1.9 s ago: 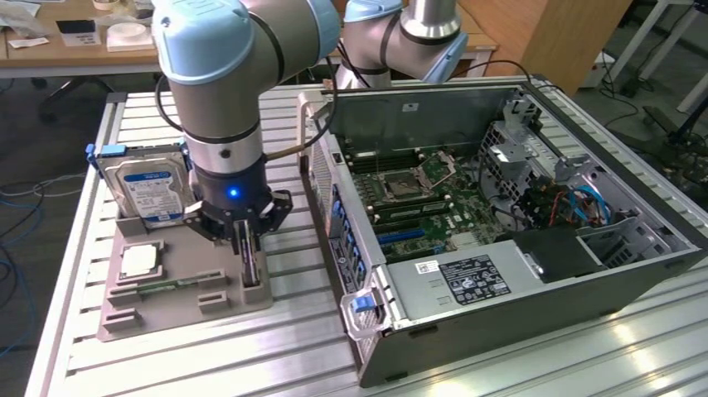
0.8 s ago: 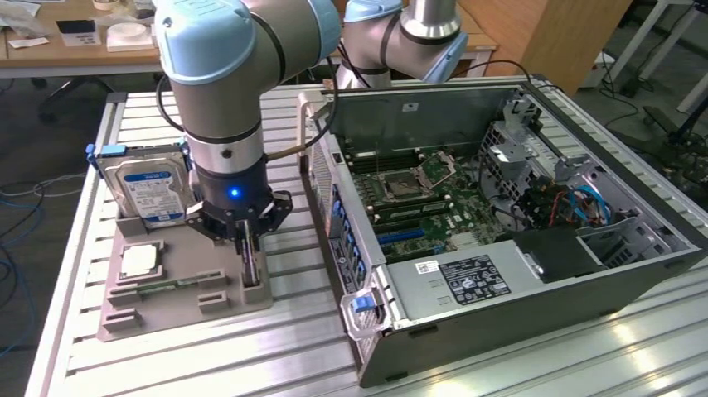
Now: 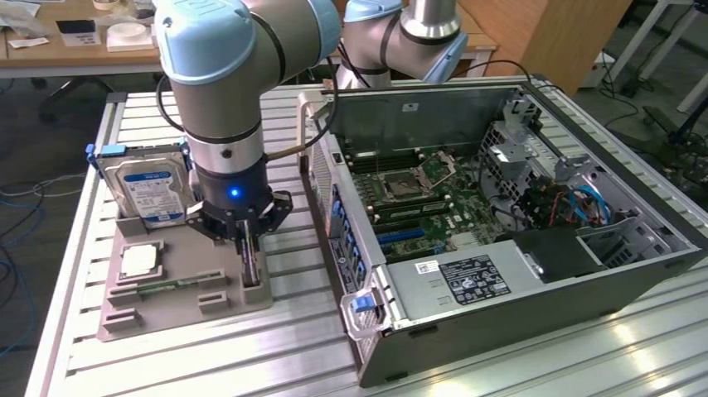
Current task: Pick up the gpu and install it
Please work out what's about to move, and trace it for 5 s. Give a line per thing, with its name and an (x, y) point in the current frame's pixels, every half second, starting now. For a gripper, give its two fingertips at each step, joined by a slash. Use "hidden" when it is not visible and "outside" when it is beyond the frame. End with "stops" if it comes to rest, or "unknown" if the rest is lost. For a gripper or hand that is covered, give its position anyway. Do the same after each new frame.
graphics card: (249, 244) (249, 242) (248, 241) (248, 238) (246, 230) (245, 222) (242, 211) (240, 200) (238, 187) (235, 173) (232, 159)
gripper: (254, 248)/(241, 250) (254, 248)/(241, 250) (254, 248)/(241, 250) (253, 242)/(240, 244) (252, 234)/(238, 236) (251, 224)/(237, 227) (249, 214)/(235, 216) (247, 203)/(233, 205) (246, 190)/(230, 192) (244, 177)/(228, 179) (242, 162)/(225, 164)

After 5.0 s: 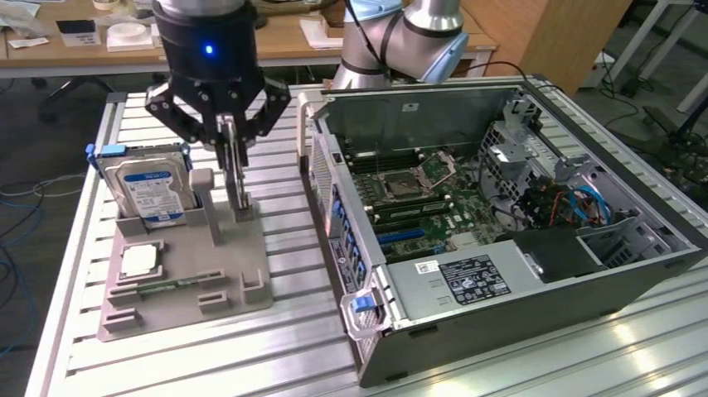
graphics card: (232, 159) (230, 142) (229, 133) (231, 134) (233, 134) (242, 134) (252, 133) (262, 132) (272, 131) (282, 131) (292, 130)
gripper: (242, 162)/(225, 164) (240, 147)/(222, 148) (238, 136)/(220, 138) (239, 141)/(221, 142) (242, 140)/(224, 142) (250, 139)/(232, 141) (259, 139)/(241, 140) (267, 138)/(250, 140) (276, 137)/(259, 139) (286, 136)/(269, 138) (295, 135)/(279, 137)

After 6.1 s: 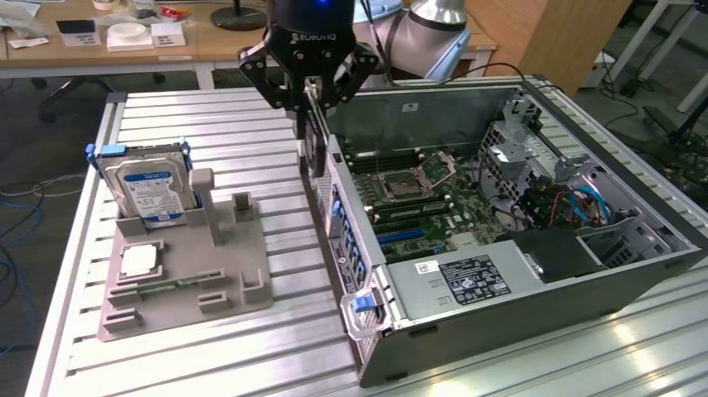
graphics card: (314, 128) (325, 127) (335, 126) (355, 124) (378, 123) (398, 121) (409, 120) (420, 119) (432, 118) (444, 117) (457, 116)
gripper: (315, 133)/(299, 135) (325, 133)/(309, 134) (335, 132)/(320, 133) (347, 131)/(332, 132) (378, 128)/(363, 129) (397, 126)/(383, 128) (407, 126)/(393, 127) (416, 125)/(403, 126) (428, 124)/(414, 125) (439, 123)/(426, 124) (451, 122)/(439, 123)

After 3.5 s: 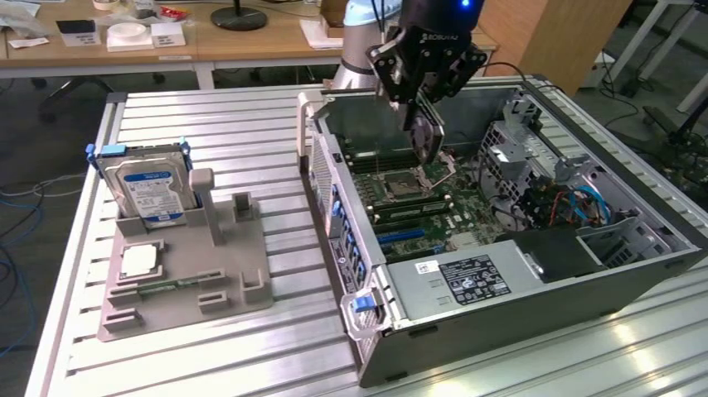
graphics card: (420, 119) (432, 118) (444, 117) (457, 116) (466, 115) (473, 115) stops
gripper: (416, 125)/(403, 126) (428, 124)/(414, 125) (439, 123)/(426, 124) (451, 122)/(439, 123) (463, 121)/(451, 122) (472, 120)/(460, 121) stops

